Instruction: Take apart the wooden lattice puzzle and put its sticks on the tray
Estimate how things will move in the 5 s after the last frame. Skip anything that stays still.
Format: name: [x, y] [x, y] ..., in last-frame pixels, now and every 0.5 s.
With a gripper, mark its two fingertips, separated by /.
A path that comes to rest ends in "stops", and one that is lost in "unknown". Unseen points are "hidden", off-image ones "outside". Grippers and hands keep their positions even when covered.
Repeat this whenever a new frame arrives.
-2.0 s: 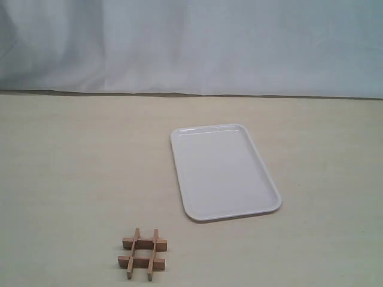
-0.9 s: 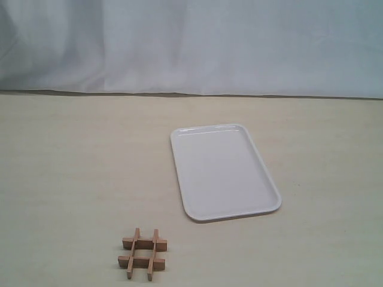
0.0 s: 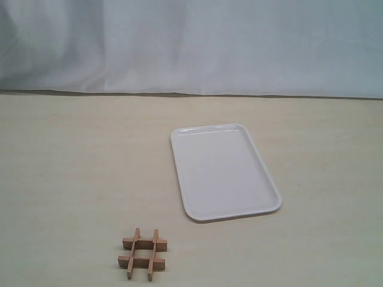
notched wooden stick: [145, 244] [145, 244] [145, 244] [145, 244] [145, 244] [145, 244] [145, 244] [145, 244] [145, 244] [137, 243] hidden
robot's right gripper: outside outside [260, 169]/[262, 167] [181, 242]/[181, 238] [168, 263]/[178, 248] outside outside [137, 283]/[161, 274] [145, 279]/[159, 274] [151, 270]/[156, 268] [148, 246]/[152, 244]

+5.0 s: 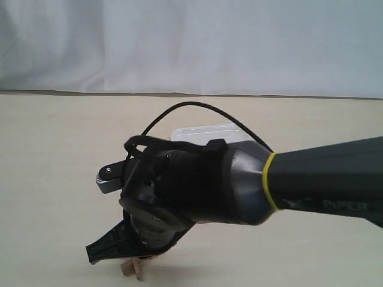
notched wooden stick: hidden hidden hidden [233, 124] [226, 139] [226, 140] [226, 140] hidden hidden [226, 140] [226, 140]
robot's right gripper: [148, 246]/[152, 244] [179, 202]/[182, 199] [238, 128]/[241, 126] [241, 137]/[243, 135] [234, 148]/[243, 139] [208, 152]/[228, 138] [148, 209]/[171, 189] [142, 252]/[169, 225] outside/[138, 263] outside/[158, 263] outside/[145, 274]

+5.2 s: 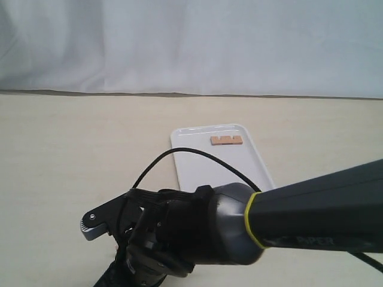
notched wooden stick: hidden hidden [123, 245] [188, 162] [194, 144] [189, 152] [190, 157] hidden [190, 157] hidden hidden
notched wooden stick: [138, 242] [134, 243] [129, 245] stops
robot's right gripper: outside/[141, 275] [132, 284]/[138, 280] [130, 273]/[134, 270] [194, 164]/[197, 162] [199, 162]/[201, 161] [193, 162]/[199, 162] [192, 153]/[211, 149] [200, 155]/[217, 143] [148, 223]/[157, 196] [134, 285]/[130, 251] [135, 280]/[130, 248]

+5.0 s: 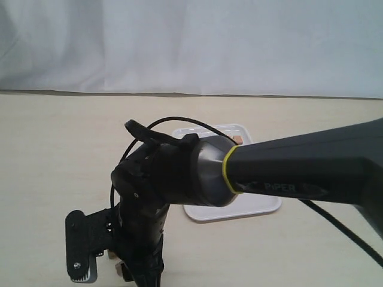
notched wooden stick: [138, 258] [138, 260] [139, 262] [156, 207] [181, 161] [238, 152] [239, 157] [239, 157] hidden [239, 157] [239, 157]
notched wooden stick: [129, 245] [129, 245] [129, 245] [129, 245] [129, 245] [129, 245] [129, 245] [129, 245] [129, 245] [129, 245] [132, 222]
robot's right gripper: [135, 280]/[130, 248] [138, 278]/[133, 253] [137, 274]/[134, 260] [130, 251]/[129, 247] [186, 145]/[187, 142] [236, 150]/[237, 149] [211, 150]/[229, 130] [156, 193]/[168, 162] [126, 272]/[127, 232] [127, 267]/[126, 237] [121, 246]/[121, 241]

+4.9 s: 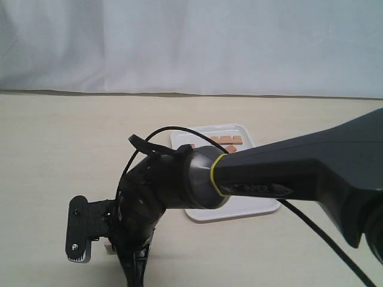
notched wooden stick: [127, 242] [150, 143] [226, 166] [224, 175] stops
robot's right gripper: [122, 249]/[122, 245] [140, 149]/[142, 146] [222, 164]/[224, 162] [207, 164]/[228, 150] [296, 149]/[298, 148] outside outside outside outside outside outside

